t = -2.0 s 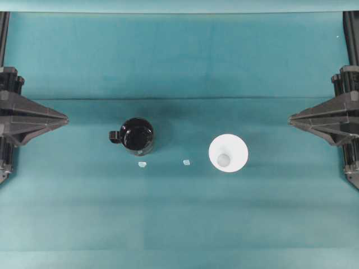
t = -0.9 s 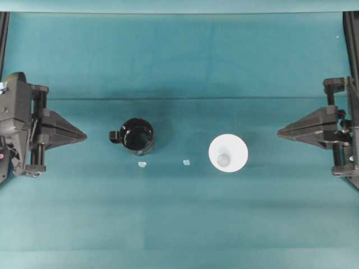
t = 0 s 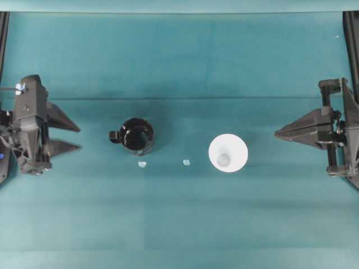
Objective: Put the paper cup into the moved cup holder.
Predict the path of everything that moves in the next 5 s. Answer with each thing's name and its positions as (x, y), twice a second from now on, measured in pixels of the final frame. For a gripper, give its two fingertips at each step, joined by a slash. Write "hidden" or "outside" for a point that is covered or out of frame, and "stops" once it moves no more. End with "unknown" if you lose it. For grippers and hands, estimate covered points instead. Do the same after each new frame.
black cup holder with handle: (135, 136) (135, 136) (135, 136) (135, 136) (136, 135) (141, 133) (159, 139) (177, 146) (184, 151) stops
left gripper: (80, 130)/(81, 147) (95, 128)/(97, 155) (107, 124)/(110, 150) (116, 121)/(120, 147) (117, 124)/(121, 145) (125, 130)/(126, 138) (143, 136)/(143, 143) (160, 141)/(160, 149) (168, 146)/(168, 154) (168, 149)/(168, 157) (168, 150)/(168, 158)

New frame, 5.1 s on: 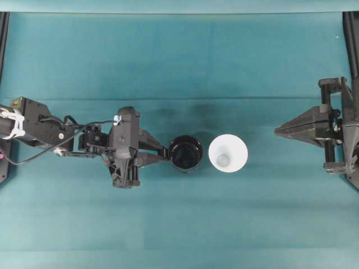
left gripper: (168, 150)/(168, 159) (163, 143)/(163, 169) (157, 142)/(157, 168) (152, 141)/(151, 168) (138, 138)/(138, 165) (126, 134)/(125, 162) stops
right gripper: (274, 130)/(274, 133) (274, 130)/(274, 133) (273, 132)/(273, 134) (271, 133)/(271, 136) (268, 135)/(268, 138) (264, 137)/(265, 140) (251, 140)/(257, 145) (239, 143)/(249, 150) (228, 146)/(242, 155) (228, 149)/(240, 157) (234, 149)/(237, 152)

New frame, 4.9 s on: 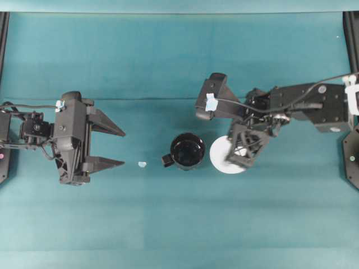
white paper cup: (229, 154) (218, 133) (194, 138) (186, 148) stops
right gripper: (235, 152)/(238, 155) (228, 133)/(232, 135) (200, 139)/(204, 141) (192, 149)/(195, 152) (193, 149)/(197, 151) (194, 149)/(197, 152) (188, 147)/(199, 154) (187, 146)/(200, 154) (188, 142)/(202, 151) (192, 137)/(208, 147) (200, 135)/(219, 146)

